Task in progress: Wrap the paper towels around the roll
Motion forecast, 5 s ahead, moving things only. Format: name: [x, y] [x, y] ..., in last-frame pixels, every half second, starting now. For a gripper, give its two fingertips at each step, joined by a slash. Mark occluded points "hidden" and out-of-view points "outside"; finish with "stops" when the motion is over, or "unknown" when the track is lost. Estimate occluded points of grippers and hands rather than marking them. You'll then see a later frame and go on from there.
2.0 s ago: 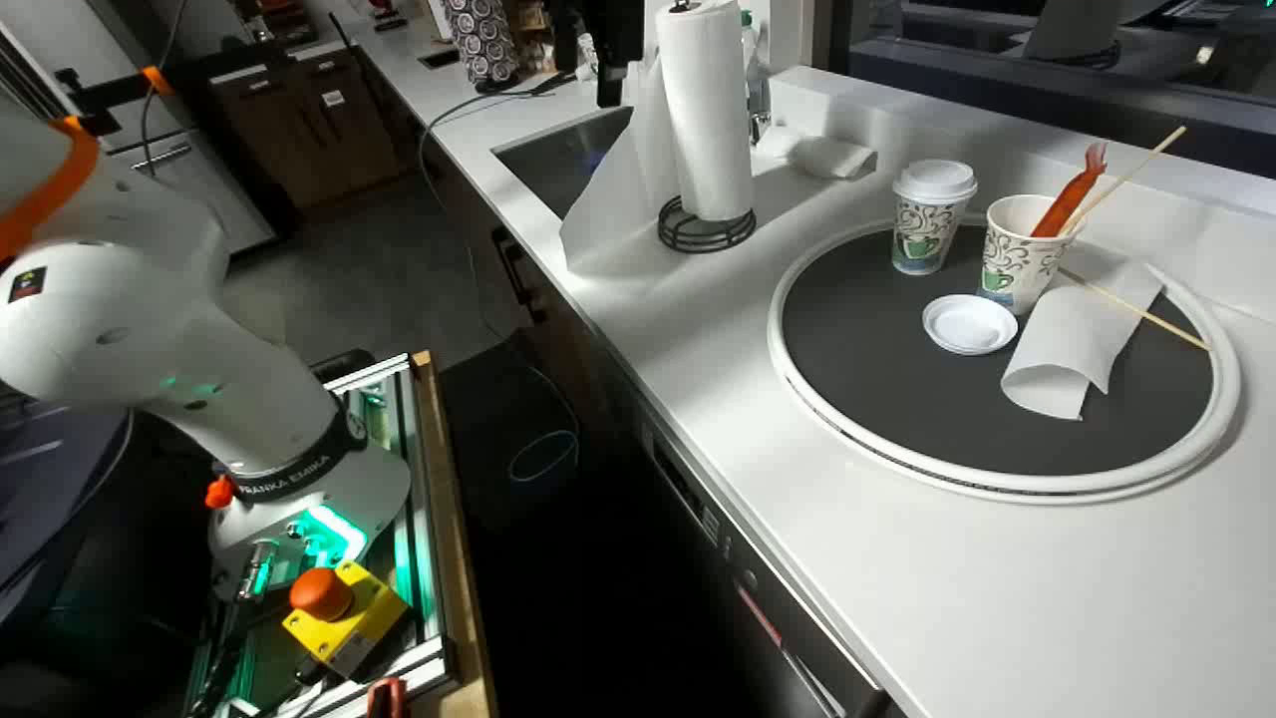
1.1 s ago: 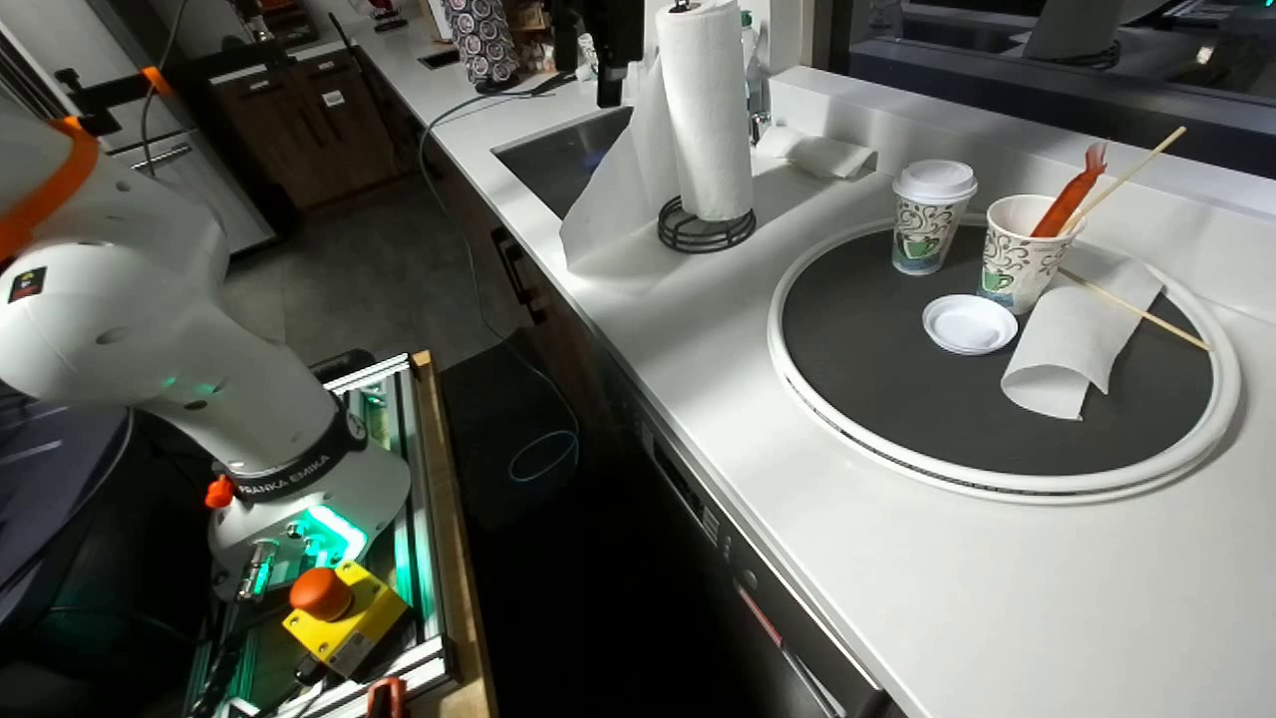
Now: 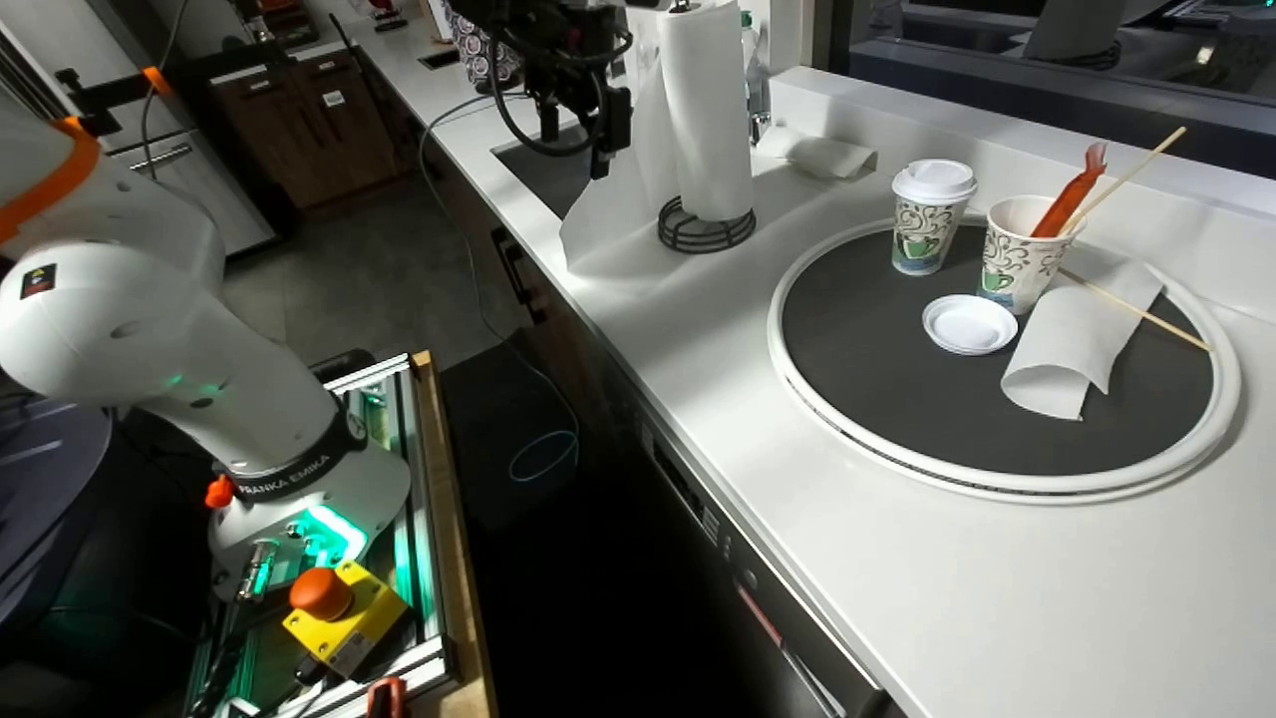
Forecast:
white paper towel roll: [684, 130] [684, 130] [684, 130] [685, 130] [688, 131] [693, 133] [698, 135] [723, 124] [740, 116] [732, 116] [726, 110]
gripper: [598, 177]/[552, 143] [606, 205]/[559, 173] [606, 241]/[562, 215] [590, 229]/[574, 222] [582, 224]/[581, 224] [620, 161]/[619, 161] [648, 124]/[647, 124] [722, 40]/[721, 40] [776, 24]/[775, 24] [775, 11]/[774, 11] [796, 17]/[795, 18]

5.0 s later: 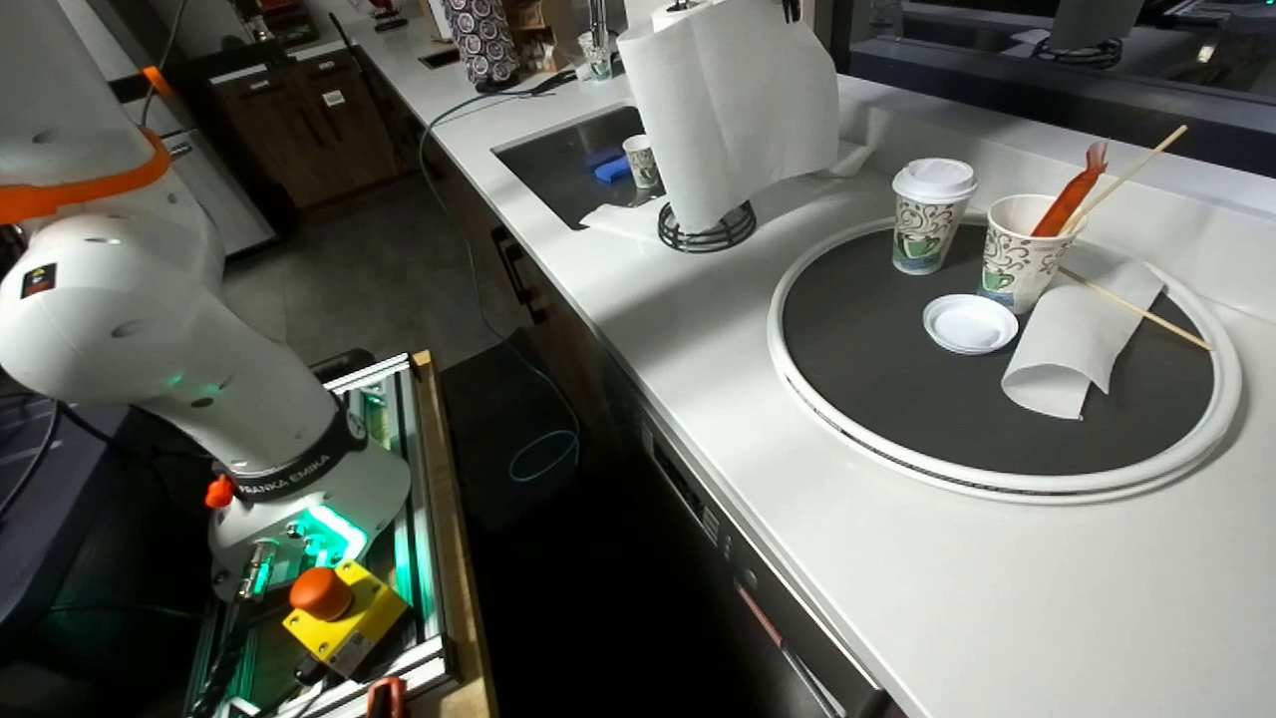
white paper towel roll: [726, 110] [737, 106] [732, 100] [730, 97] [730, 95] [722, 94] [709, 99] [702, 103] stops
gripper: [796, 17]/[795, 18] outside outside outside outside outside outside outside [684, 13]/[682, 13] outside outside

